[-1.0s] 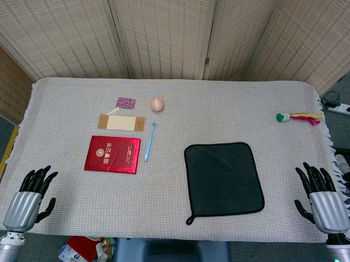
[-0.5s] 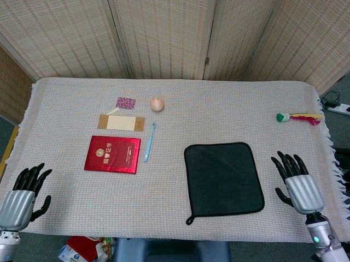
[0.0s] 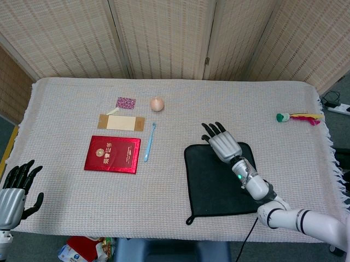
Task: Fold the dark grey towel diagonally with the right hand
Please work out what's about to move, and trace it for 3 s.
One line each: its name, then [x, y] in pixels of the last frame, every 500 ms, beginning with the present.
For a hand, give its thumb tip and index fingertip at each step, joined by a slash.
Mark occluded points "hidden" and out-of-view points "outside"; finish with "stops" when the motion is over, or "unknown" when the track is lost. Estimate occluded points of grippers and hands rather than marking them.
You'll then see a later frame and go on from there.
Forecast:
dark grey towel with yellow underside: [223, 180] [223, 180] [223, 180] [223, 180] [226, 182] [232, 188] [234, 190]
left robot hand: [42, 193]/[42, 166] [34, 189]/[31, 162] [33, 189]/[29, 161] [33, 189]/[28, 160] [38, 191]/[35, 163] [43, 192]/[41, 164] [46, 193]/[44, 165]
right robot hand: [202, 138]/[202, 124] [185, 138]/[183, 124] [184, 141]/[181, 127] [184, 143]/[180, 128] [212, 157]/[207, 142] [240, 180]/[234, 165] [251, 190]/[244, 175]

